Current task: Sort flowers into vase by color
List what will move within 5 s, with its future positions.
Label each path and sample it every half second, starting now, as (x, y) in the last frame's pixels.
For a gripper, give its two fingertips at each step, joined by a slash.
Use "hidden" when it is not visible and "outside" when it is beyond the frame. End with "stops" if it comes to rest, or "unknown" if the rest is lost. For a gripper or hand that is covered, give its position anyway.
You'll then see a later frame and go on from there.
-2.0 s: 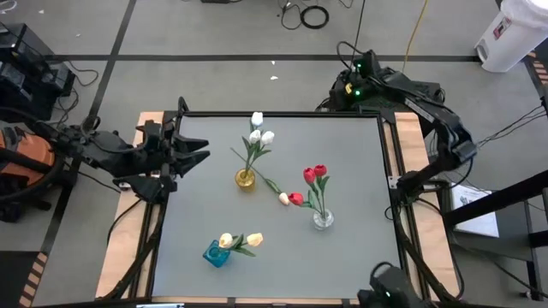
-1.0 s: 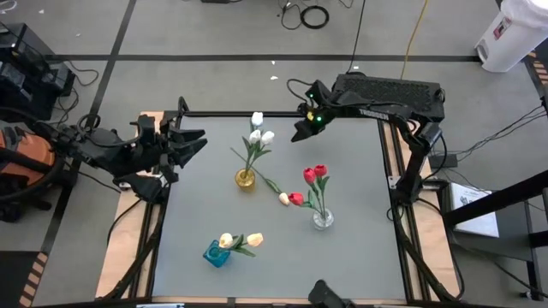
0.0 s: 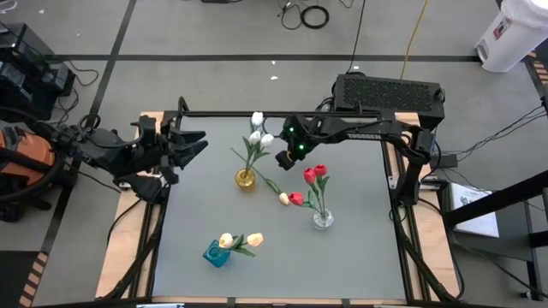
robot's right gripper: (278, 166)/(284, 162) (279, 162)/(285, 158) (294, 159)/(301, 156) (301, 170)/(307, 166) (302, 181)/(308, 177) (298, 190)/(304, 185) (298, 200)/(303, 194) (289, 197)/(294, 192) (291, 195)/(296, 190) (291, 184)/(297, 179) (293, 170)/(300, 166)

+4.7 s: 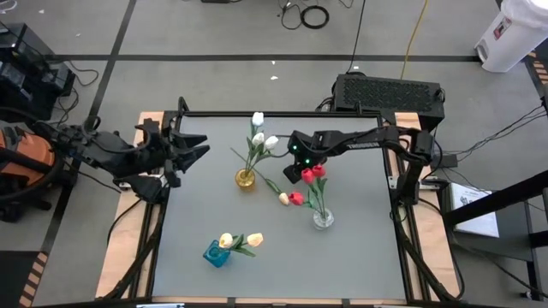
robot's left gripper: (208, 137)/(210, 147) (195, 126)/(202, 136) (187, 135)/(192, 146) (196, 138)/(197, 149) (207, 134)/(206, 144) (223, 130)/(221, 139) (229, 134)/(227, 143) (233, 138)/(231, 146) (231, 140)/(230, 147) (236, 144)/(232, 151) (235, 146)/(232, 153)
robot's right gripper: (292, 179)/(298, 175) (295, 160)/(301, 157) (303, 140)/(309, 137) (315, 133)/(319, 131) (312, 146)/(316, 143) (309, 152)/(311, 149) (324, 146)/(324, 143) (361, 137)/(357, 132) (382, 123)/(377, 118) stops

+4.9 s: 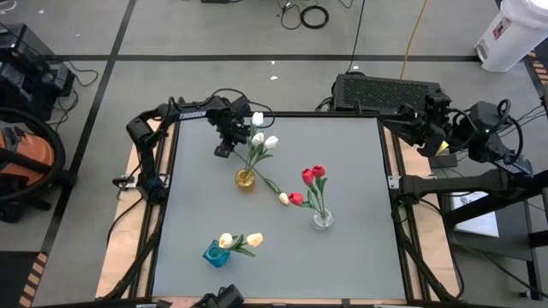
peach tulip: (265, 180) (265, 180) (265, 180) (265, 180) (265, 180) (265, 180) (265, 180) (275, 164) (275, 160) (283, 152) (290, 144)
robot's left gripper: (235, 145)/(232, 152) (237, 148)/(234, 155) (239, 149)/(236, 156) (240, 151)/(237, 158) (238, 154)/(235, 161) (239, 152)/(236, 159) (239, 152)/(237, 156) (238, 154)/(238, 154) (238, 150)/(238, 150) (244, 143)/(244, 143) (250, 135)/(250, 135)

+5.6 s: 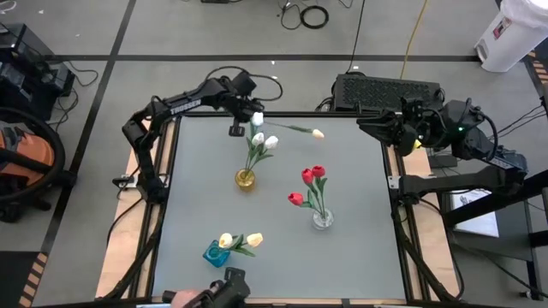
peach tulip: (290, 127) (280, 102) (271, 79) (262, 57) (230, 35) (234, 46) (248, 64) (281, 81) (302, 91) (312, 95) (317, 100)
robot's left gripper: (249, 121)/(249, 121) (234, 101)/(234, 101) (226, 91)/(226, 91) (217, 83)/(217, 83) (203, 82)/(203, 82) (205, 100)/(205, 100) (218, 120)/(218, 120) (241, 131)/(241, 131) (263, 144)/(263, 144) (266, 143)/(266, 143) (270, 144)/(270, 144)
robot's right gripper: (358, 126)/(356, 122) (358, 126)/(355, 122) (356, 128)/(353, 122) (349, 129)/(348, 123) (347, 122)/(347, 115) (331, 109)/(334, 102) (308, 102)/(310, 92) (302, 103)/(302, 94) (305, 105)/(304, 96) (305, 113)/(302, 103) (306, 115)/(303, 104)

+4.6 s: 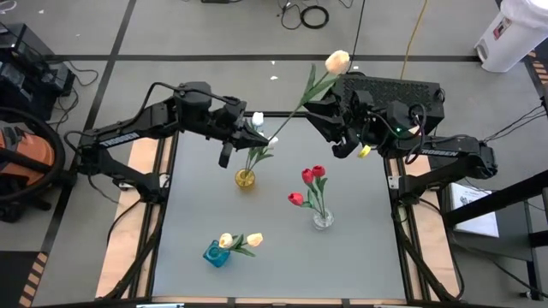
peach tulip: (312, 94) (319, 102) (322, 105) (322, 105) (321, 105) (321, 105) (325, 103) (324, 106) (312, 111) (263, 119) (231, 124)
robot's left gripper: (266, 143)/(266, 143) (272, 146)/(272, 146) (275, 150)/(275, 150) (275, 150)/(275, 150) (275, 150)/(275, 150) (275, 149)/(274, 151) (259, 146)/(258, 150) (223, 140)/(223, 144) (205, 129)/(205, 133) (207, 123)/(207, 127) (206, 115)/(206, 120)
robot's right gripper: (306, 114)/(303, 104) (306, 115)/(303, 104) (306, 115)/(303, 104) (305, 113)/(304, 110) (305, 115)/(305, 115) (305, 115)/(305, 115) (306, 114)/(306, 114) (328, 103)/(328, 103) (298, 123)/(298, 123) (253, 128)/(253, 128) (225, 137)/(225, 137)

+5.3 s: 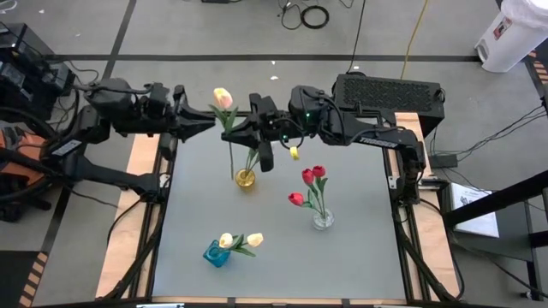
peach tulip: (226, 125) (226, 125) (226, 126) (226, 127) (226, 128) (226, 128) (227, 128) (226, 127) (221, 127) (216, 127) (211, 127)
robot's left gripper: (214, 119)/(213, 123) (226, 131)/(225, 136) (227, 126)/(225, 137) (232, 123)/(229, 133) (240, 127)/(237, 137) (236, 124)/(233, 135) (235, 127)/(235, 128) (235, 127)/(235, 128) (235, 128)/(235, 128) (232, 129)/(232, 130) (217, 128)/(217, 129)
robot's right gripper: (223, 135)/(223, 135) (223, 135)/(223, 135) (223, 137)/(223, 137) (223, 138)/(223, 138) (223, 138)/(223, 138) (223, 138)/(223, 138) (223, 138)/(223, 138) (223, 139)/(223, 138) (224, 141)/(223, 137) (227, 145)/(227, 138) (248, 139)/(247, 131)

